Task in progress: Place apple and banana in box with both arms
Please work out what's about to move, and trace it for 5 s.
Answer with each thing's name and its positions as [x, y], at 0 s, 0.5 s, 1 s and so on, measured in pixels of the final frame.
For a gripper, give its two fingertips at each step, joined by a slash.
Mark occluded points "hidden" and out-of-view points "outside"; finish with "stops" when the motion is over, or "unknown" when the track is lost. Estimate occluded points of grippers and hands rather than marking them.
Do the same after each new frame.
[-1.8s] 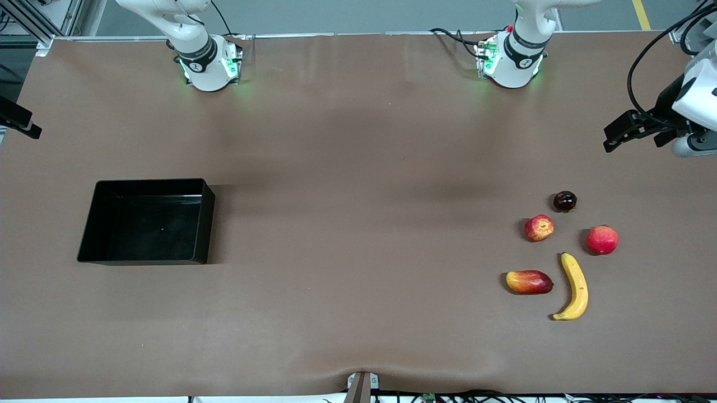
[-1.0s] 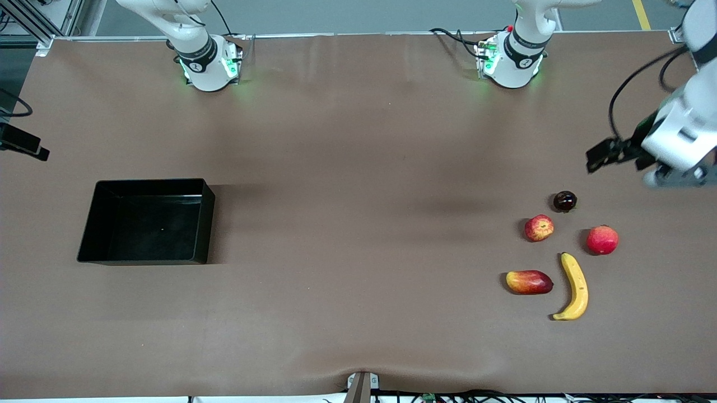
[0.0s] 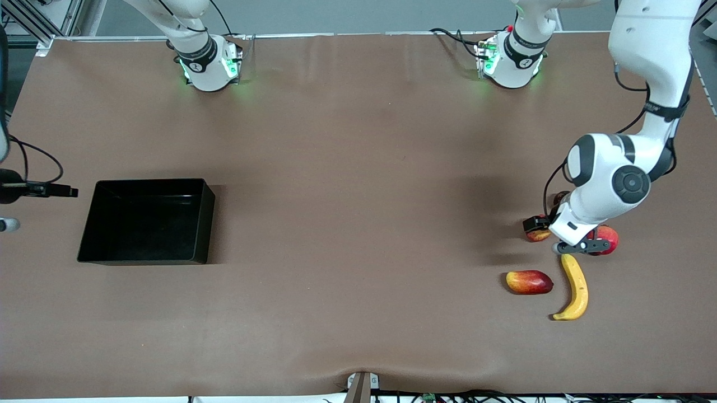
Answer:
black box: [147, 222] [147, 222] [147, 222] [150, 219] [152, 211] [188, 203] [279, 203] [347, 208] [366, 215] [376, 218] [376, 218]
red-yellow apple: [539, 228] [539, 228] [539, 231] [538, 228] [523, 225] [510, 222] [514, 215] [516, 209] [496, 200] [485, 195] hidden
robot's left gripper: [527, 231]/[558, 228] [526, 231]/[554, 229] [529, 234]/[550, 233] [533, 231]/[555, 231] [513, 223]/[536, 223] [495, 222]/[519, 222] [504, 213]/[529, 213] [506, 209]/[532, 208] [497, 202]/[523, 201] [451, 185]/[477, 182] [404, 185]/[428, 183]
robot's right gripper: [42, 191]/[74, 193] [78, 210]/[108, 208] [78, 215]/[107, 212] [101, 210]/[108, 210] [93, 207]/[95, 207] [124, 194]/[125, 193] [224, 186]/[226, 186] [290, 191]/[292, 191] [323, 197]/[324, 197] [308, 197]/[329, 202] [222, 192]/[257, 207]

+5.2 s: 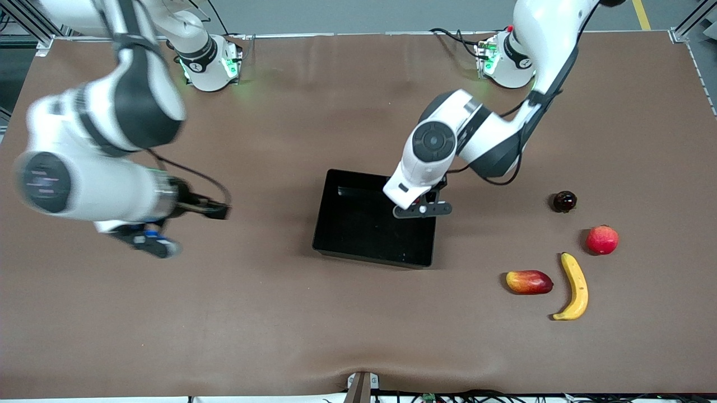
yellow banana: [575, 288] [575, 288] [575, 288] [575, 288] [575, 288] [575, 288] [575, 288] [575, 287] [528, 274] [480, 261] [437, 247]
robot's left gripper: [399, 191]/[422, 190] [386, 200]/[407, 200] [387, 201]/[407, 201] [385, 209]/[416, 208] [464, 232]/[499, 226] [550, 262]/[587, 259] [570, 281]/[599, 280] [573, 289]/[589, 289] [580, 297]/[592, 296] [507, 271]/[519, 269] [405, 231]/[417, 230]
robot's right gripper: [190, 194]/[226, 209] [68, 186]/[110, 197] [27, 141]/[71, 147] outside/[50, 132] [0, 127]/[51, 128] [2, 123]/[53, 125] stops

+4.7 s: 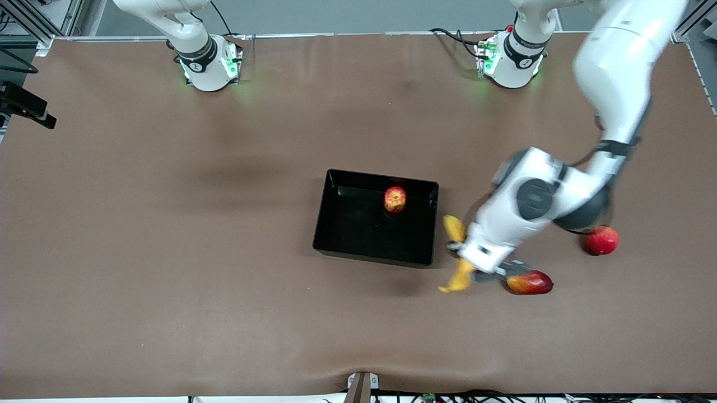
yellow banana: [459, 255] [419, 240] [379, 225] [355, 217] stops
robot's left gripper: [459, 256]/[471, 254] [379, 216]/[390, 214] [351, 210]/[363, 210] [355, 218]/[365, 218] [352, 231]/[381, 228] [450, 246]/[489, 238] [555, 230]/[600, 222] [588, 181]/[636, 178] [592, 146]/[640, 143] [587, 138]/[633, 135] [588, 138]/[635, 135]

